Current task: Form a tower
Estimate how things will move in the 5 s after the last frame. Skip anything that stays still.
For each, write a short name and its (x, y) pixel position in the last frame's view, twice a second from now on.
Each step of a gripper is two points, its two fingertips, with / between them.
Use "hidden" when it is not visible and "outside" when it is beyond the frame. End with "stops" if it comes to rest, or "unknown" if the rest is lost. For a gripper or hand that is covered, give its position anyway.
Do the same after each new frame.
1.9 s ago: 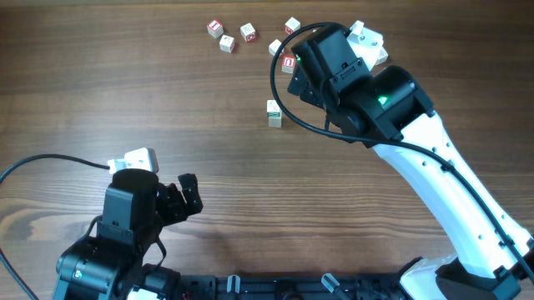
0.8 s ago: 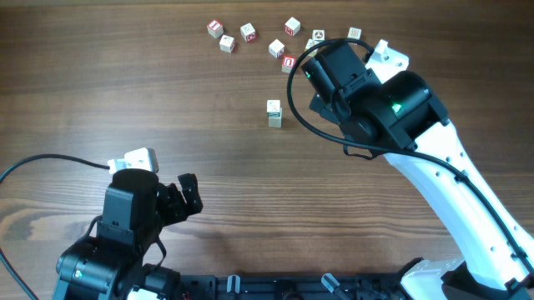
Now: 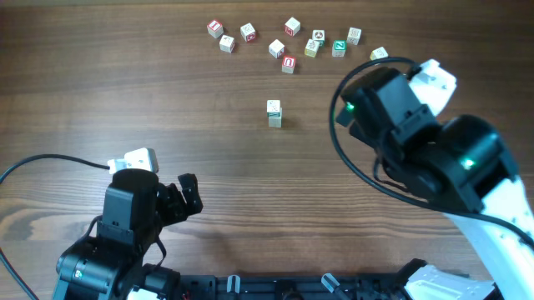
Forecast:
robot's right gripper: (357, 98)/(405, 127) (270, 87)/(315, 92) (257, 100)/(289, 101) (263, 104)/(281, 105) (268, 105)/(279, 105) (269, 104)/(280, 106) stops

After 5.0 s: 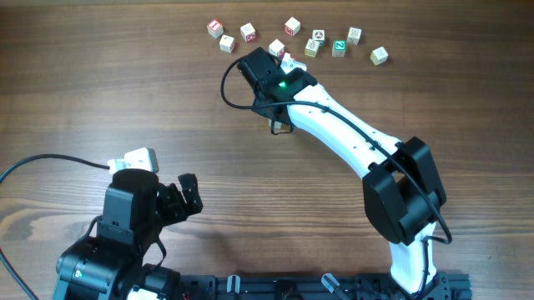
robot's right gripper: (273, 104)/(283, 107) (273, 104)/(283, 108) (259, 105)/(295, 117) (258, 110)/(293, 119) (271, 117)/(287, 120) (274, 114)/(285, 114) (275, 115)/(286, 115) (273, 117)/(285, 117) (264, 114)/(295, 115) (266, 110)/(297, 111) (264, 109)/(292, 109)

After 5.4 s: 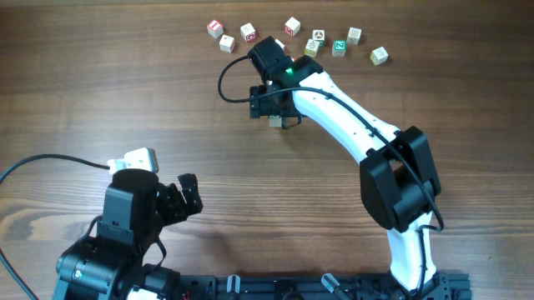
robot's right gripper: (260, 108)/(294, 107) (255, 107)/(293, 107) (260, 108)/(287, 108) (264, 115)/(284, 115) (268, 114)/(283, 114) (268, 114)/(282, 113) (258, 114)/(292, 113) (268, 117)/(286, 116) (268, 116)/(285, 115) (257, 111)/(295, 111) (276, 94)/(289, 95)

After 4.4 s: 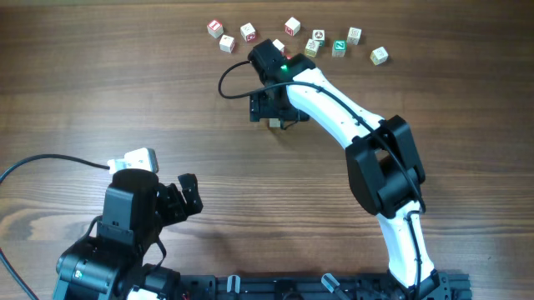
robot's right gripper: (259, 115)/(293, 114) (269, 96)/(295, 98) (294, 100)/(295, 100) (294, 103)/(295, 103) (289, 100)/(289, 100) (286, 100)/(287, 100) (285, 98)/(285, 98) (266, 89)/(305, 95) (265, 106)/(288, 106) (268, 107)/(285, 107) (259, 106)/(293, 107)

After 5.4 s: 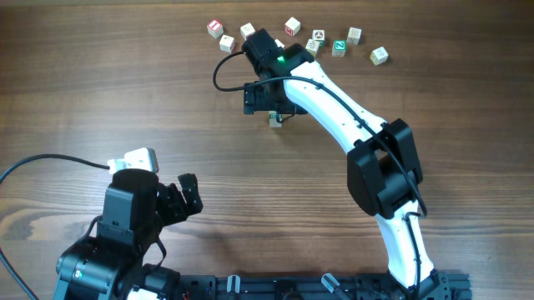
robot's left gripper: (150, 190)/(195, 178) (150, 190)/(195, 178) (150, 190)/(195, 178) (150, 190)/(195, 178) (150, 190)/(195, 178) (150, 190)/(195, 178) (150, 190)/(195, 178) (150, 190)/(195, 178) (150, 164)/(196, 159) (166, 160)/(207, 162) (165, 160)/(207, 163)
robot's right gripper: (255, 107)/(292, 107) (288, 66)/(338, 72) (386, 64)/(446, 82) (504, 97)/outside (437, 114)/(482, 117) (418, 144)/(455, 142) (396, 149)/(436, 154) (388, 151)/(430, 153) stops

